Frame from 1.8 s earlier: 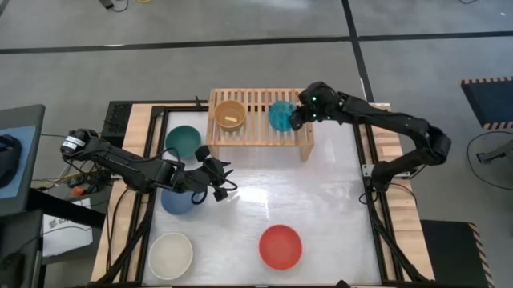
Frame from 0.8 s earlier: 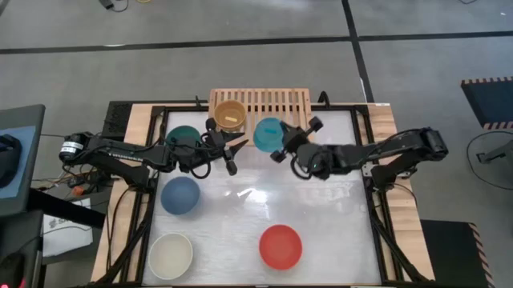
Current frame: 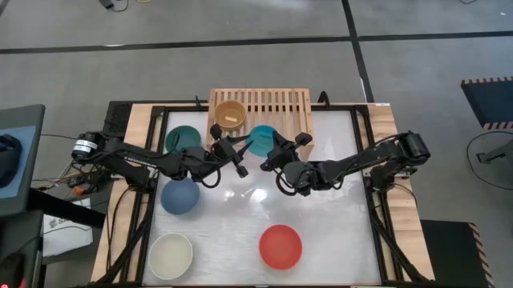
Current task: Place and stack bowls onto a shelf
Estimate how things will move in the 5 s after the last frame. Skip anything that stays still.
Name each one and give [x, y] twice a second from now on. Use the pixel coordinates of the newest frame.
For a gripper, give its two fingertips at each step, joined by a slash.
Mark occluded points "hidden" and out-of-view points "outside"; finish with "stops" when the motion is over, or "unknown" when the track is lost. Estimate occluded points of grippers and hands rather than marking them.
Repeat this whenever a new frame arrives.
translucent turquoise bowl: [263, 141] [264, 143] [265, 145] [265, 145] [261, 137] [257, 128] [250, 119] [233, 109] [229, 108] stops
robot's left gripper: [249, 133]/[252, 137] [248, 133]/[252, 138] [252, 137]/[256, 144] [253, 140]/[256, 147] [252, 138]/[256, 145] [251, 135]/[251, 135] [237, 100]/[237, 100] [221, 93]/[221, 93] [219, 96]/[219, 96] [211, 87]/[217, 92] [188, 108]/[194, 113]
robot's right gripper: [274, 133]/[274, 133] [275, 136]/[275, 135] [276, 136]/[276, 136] [275, 136]/[275, 135] [275, 138]/[275, 138] [270, 140]/[273, 137] [278, 117]/[290, 108] [292, 116]/[301, 109] [298, 120]/[306, 113] [299, 120]/[307, 114] [306, 123]/[314, 116]

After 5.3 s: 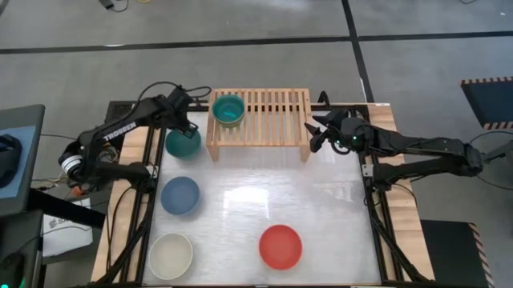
dark green bowl: [183, 142] [183, 142] [185, 139] [188, 133] [187, 134] [200, 145] [231, 148] [254, 144] [269, 135] [278, 130] [286, 115]
robot's left gripper: [177, 121]/[183, 124] [175, 124]/[181, 128] [177, 129]/[179, 130] [175, 123]/[175, 123] [165, 122]/[165, 122] [190, 127]/[190, 127] [214, 126]/[214, 126] [239, 127]/[239, 127] [252, 121]/[252, 121] [259, 123]/[261, 124] [245, 111]/[254, 118]
robot's right gripper: [304, 124]/[312, 117] [304, 125]/[312, 118] [305, 125]/[312, 118] [305, 126]/[312, 119] [299, 128]/[307, 121] [281, 138]/[287, 130] [273, 153]/[278, 141] [277, 161]/[281, 147] [280, 145]/[287, 133] [292, 118]/[294, 116] [297, 91]/[298, 91]

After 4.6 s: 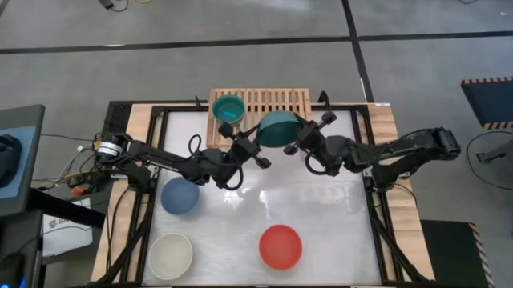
dark green bowl: [280, 130] [288, 111] [287, 106] [281, 107] stops
blue bowl: [180, 195] [180, 195] [180, 195] [180, 195] [180, 195] [180, 195] [181, 195] [189, 194] [210, 195] [236, 179] [258, 164]
robot's left gripper: [260, 124]/[262, 126] [244, 112]/[253, 119] [246, 139]/[249, 148] [227, 140]/[230, 148] [202, 144]/[206, 151] [182, 168]/[184, 175] [179, 173]/[181, 179] [183, 177]/[183, 177] [202, 179]/[202, 179] [234, 162]/[234, 162] [244, 152]/[244, 152]
robot's right gripper: [294, 114]/[294, 114] [296, 92]/[297, 92] [295, 101]/[295, 101] [293, 100]/[297, 98] [306, 95]/[312, 88] [315, 125]/[320, 118] [311, 132]/[316, 124] [310, 133]/[315, 125] [291, 162]/[294, 153] [279, 171]/[282, 159] [274, 171]/[277, 158]

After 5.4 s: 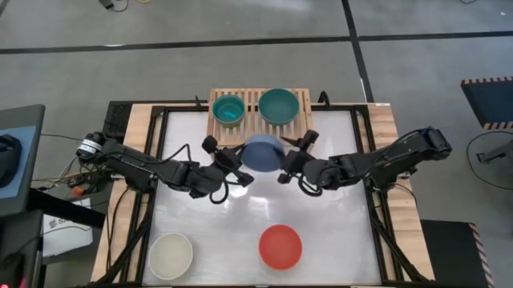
blue bowl: [262, 153] [268, 154] [272, 132] [287, 93] [281, 101] [279, 105] stops
red bowl: [281, 246] [281, 246] [281, 246] [281, 246] [281, 246] [281, 246] [281, 246] [281, 246] [280, 245] [269, 242] [264, 235]
robot's left gripper: [246, 145]/[246, 145] [254, 149]/[254, 149] [247, 139]/[251, 145] [252, 150]/[256, 161] [255, 152]/[258, 162] [254, 153]/[257, 163] [266, 180]/[266, 190] [273, 207]/[272, 216] [274, 220]/[273, 229] [269, 220]/[269, 222] [267, 210]/[267, 210]
robot's right gripper: [274, 148]/[281, 137] [279, 139]/[281, 136] [278, 111]/[279, 111] [298, 82]/[298, 82] [289, 91]/[291, 89] [288, 87]/[294, 83] [289, 91]/[293, 87] [306, 104]/[311, 98] [308, 110]/[313, 103] stops

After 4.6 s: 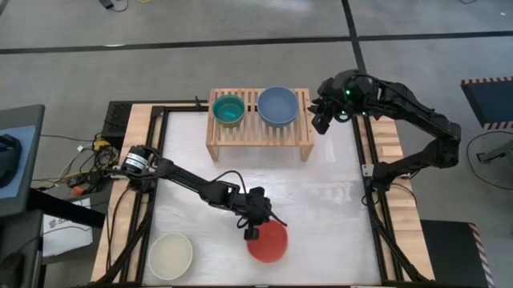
red bowl: [267, 241] [263, 233] [264, 229] [266, 221] [268, 209] [269, 197] [273, 192] [277, 188] [278, 162] [279, 130] [281, 98]
robot's left gripper: [269, 220]/[269, 221] [266, 208]/[266, 209] [266, 203]/[266, 210] [263, 205]/[262, 214] [263, 202]/[263, 202] [266, 178]/[266, 178] [269, 170]/[269, 170] [272, 169]/[272, 169] [265, 163]/[268, 169] [239, 169]/[244, 180] [234, 171]/[239, 182]
robot's right gripper: [308, 109]/[313, 103] [310, 111]/[314, 104] [310, 111]/[314, 104] [310, 111]/[315, 105] [308, 129]/[313, 123] [295, 168]/[298, 161] [280, 178]/[283, 171] [283, 171]/[284, 169] [286, 157]/[286, 156] [289, 95]/[289, 95] [288, 83]/[289, 82]

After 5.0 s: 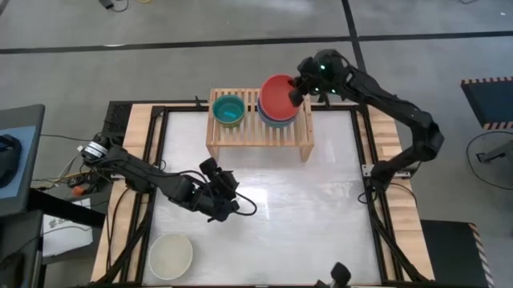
cream bowl: [171, 256] [171, 256] [171, 256] [170, 258] [169, 262] [169, 263] [169, 262] [207, 230] [227, 212] [241, 197] [256, 182]
robot's left gripper: [234, 171]/[239, 182] [232, 172]/[237, 182] [196, 201]/[197, 212] [178, 224]/[178, 235] [169, 221]/[169, 226] [175, 237]/[174, 241] [177, 240]/[176, 244] [203, 214]/[203, 215] [236, 180]/[236, 180] [245, 167]/[245, 167] [246, 163]/[246, 163]
robot's right gripper: [288, 83]/[289, 82] [287, 86]/[292, 80] [296, 102]/[301, 95] [300, 131]/[304, 123] [300, 129]/[304, 121] [301, 130]/[305, 122] [300, 130]/[305, 122] [291, 143]/[295, 135] [272, 174]/[275, 164] [269, 173]/[272, 162] [268, 179]/[271, 167]

